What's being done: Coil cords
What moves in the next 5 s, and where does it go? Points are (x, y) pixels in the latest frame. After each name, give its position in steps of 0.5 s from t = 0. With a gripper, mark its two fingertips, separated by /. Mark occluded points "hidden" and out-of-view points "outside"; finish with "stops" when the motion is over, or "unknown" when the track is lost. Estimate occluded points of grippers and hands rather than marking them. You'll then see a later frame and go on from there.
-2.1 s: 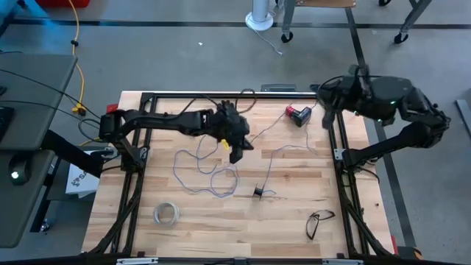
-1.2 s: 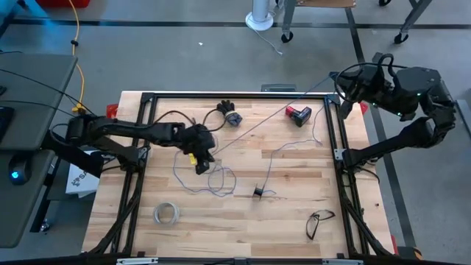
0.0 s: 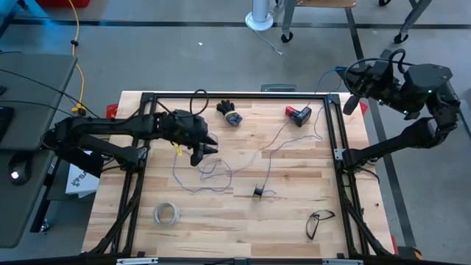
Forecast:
thin blue cord: (238, 156) (235, 158) (232, 160) (230, 161) (232, 159) (228, 161) (227, 162) (226, 161) (224, 160) stops
robot's left gripper: (216, 144)/(217, 151) (252, 125)/(254, 135) (268, 122)/(268, 134) (256, 140)/(256, 140) (230, 143)/(230, 143) (239, 124)/(239, 130) (247, 123)/(246, 133) (246, 124)/(246, 129) (235, 115)/(235, 115) (227, 98)/(227, 98) (223, 96)/(223, 96)
robot's right gripper: (333, 69)/(333, 69) (300, 93)/(300, 93) (277, 115)/(277, 115) (283, 103)/(283, 103) (295, 97)/(295, 97) (262, 118)/(262, 118) (252, 118)/(252, 118) (252, 119)/(252, 119) (253, 115)/(253, 114) (249, 133)/(252, 121) (239, 139)/(241, 130)

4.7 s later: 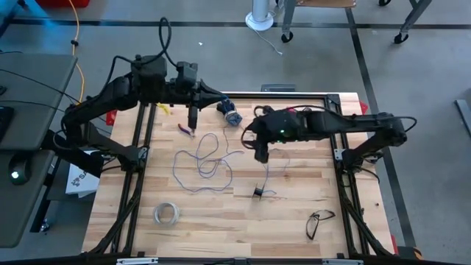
robot's left gripper: (225, 97)/(225, 97) (223, 96)/(223, 96) (207, 87)/(207, 87) (185, 111)/(185, 111) (175, 118)/(176, 121) (211, 112)/(212, 121) (243, 127)/(244, 136) (249, 131)/(249, 135) (231, 127)/(231, 127) (211, 111)/(211, 111) (208, 112)/(208, 112)
robot's right gripper: (243, 141)/(246, 129) (240, 135)/(240, 133) (252, 136)/(252, 136) (261, 134)/(261, 134) (264, 134)/(264, 134) (256, 132)/(256, 132) (255, 130)/(255, 130) (254, 130)/(254, 130) (255, 132)/(257, 127) (263, 158)/(263, 145) (255, 146)/(256, 133)

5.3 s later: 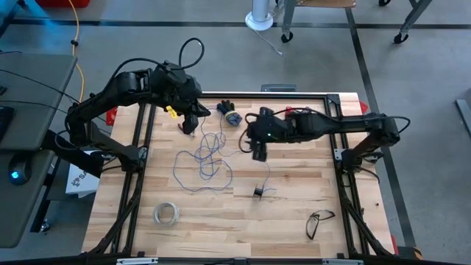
small black spool: (258, 192) (258, 192) (258, 192) (258, 192) (258, 192) (258, 192) (258, 191) (258, 191) (257, 192) (262, 186) (269, 175)
robot's left gripper: (209, 113)/(209, 113) (203, 109)/(203, 109) (202, 108)/(202, 108) (203, 106)/(203, 106) (201, 103)/(201, 103) (183, 103)/(184, 103) (189, 104)/(195, 112) (255, 127)/(259, 136) (262, 124)/(266, 132) (260, 130)/(260, 131) (252, 131)/(253, 133)
robot's right gripper: (246, 141)/(248, 128) (228, 138)/(233, 128) (216, 141)/(221, 131) (218, 137)/(221, 132) (219, 137)/(221, 134) (247, 134)/(247, 134) (276, 130)/(276, 130) (276, 129)/(276, 129) (274, 130)/(274, 130) (280, 114)/(280, 114) (288, 101)/(288, 101)

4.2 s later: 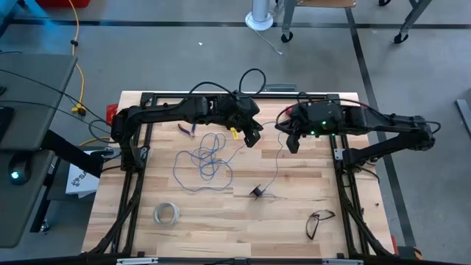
small black spool: (257, 192) (265, 181) (273, 171) (280, 163) (282, 165) (285, 168) (286, 168) (288, 167) hidden hidden hidden
robot's left gripper: (260, 127)/(261, 128) (258, 132)/(259, 133) (249, 130)/(250, 132) (212, 140)/(214, 142) (233, 117)/(234, 119) (257, 115)/(260, 123) (258, 122)/(259, 125) (249, 124)/(249, 124) (212, 115)/(212, 115) stops
robot's right gripper: (275, 127)/(275, 127) (285, 108)/(285, 108) (291, 97)/(291, 97) (295, 98)/(295, 98) (275, 112)/(275, 112) (268, 113)/(268, 113) (266, 112)/(266, 112) (268, 111)/(268, 111) (287, 141)/(291, 130) (273, 156)/(278, 148) (265, 152)/(269, 144)

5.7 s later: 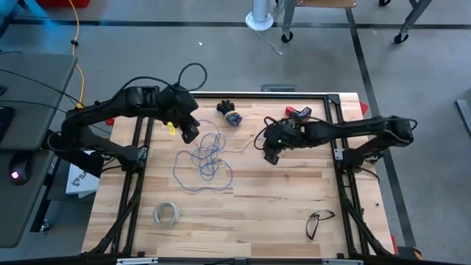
small black spool: (270, 146) (283, 146) (283, 147) (280, 150) (280, 149) (283, 144) (287, 134) (288, 134) (287, 132) (289, 127) (295, 119)
robot's left gripper: (198, 124)/(198, 124) (208, 139)/(211, 145) (254, 141)/(255, 147) (261, 144)/(263, 149) (259, 152)/(260, 153) (258, 155)/(258, 155) (257, 150)/(258, 154) (261, 136)/(263, 144) (269, 140)/(270, 148) (259, 150)/(259, 150) (252, 149)/(252, 149)
robot's right gripper: (265, 143)/(265, 143) (279, 139)/(279, 139) (277, 142)/(277, 142) (273, 143)/(273, 143) (274, 142)/(274, 142) (278, 131)/(278, 131) (284, 121)/(284, 121) (282, 124)/(282, 124) (281, 123)/(281, 123) (284, 113)/(284, 113) (306, 90)/(306, 90)

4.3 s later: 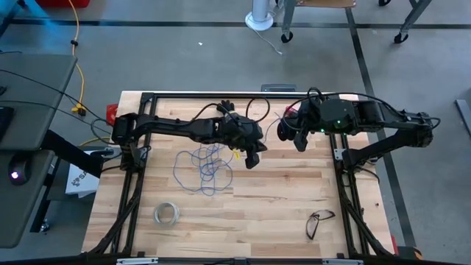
small black spool: (286, 130) (293, 122) (299, 115) (305, 108) (303, 109) (303, 109) (303, 109) (307, 108) (301, 135) (284, 127) (284, 126)
robot's left gripper: (266, 148)/(266, 148) (254, 149)/(254, 149) (261, 142)/(261, 143) (264, 136)/(266, 144) (270, 134)/(271, 142) (271, 137)/(272, 145) (271, 140)/(271, 141) (254, 145)/(254, 145) (247, 147)/(248, 148) (232, 156)/(233, 160) (239, 148)/(240, 154)
robot's right gripper: (281, 120)/(281, 120) (297, 97)/(297, 97) (304, 93)/(304, 93) (302, 95)/(302, 95) (300, 95)/(300, 95) (300, 95)/(300, 95) (300, 95)/(300, 95) (305, 93)/(305, 93) (307, 91)/(307, 91) (310, 109)/(311, 107) (286, 129)/(292, 129)

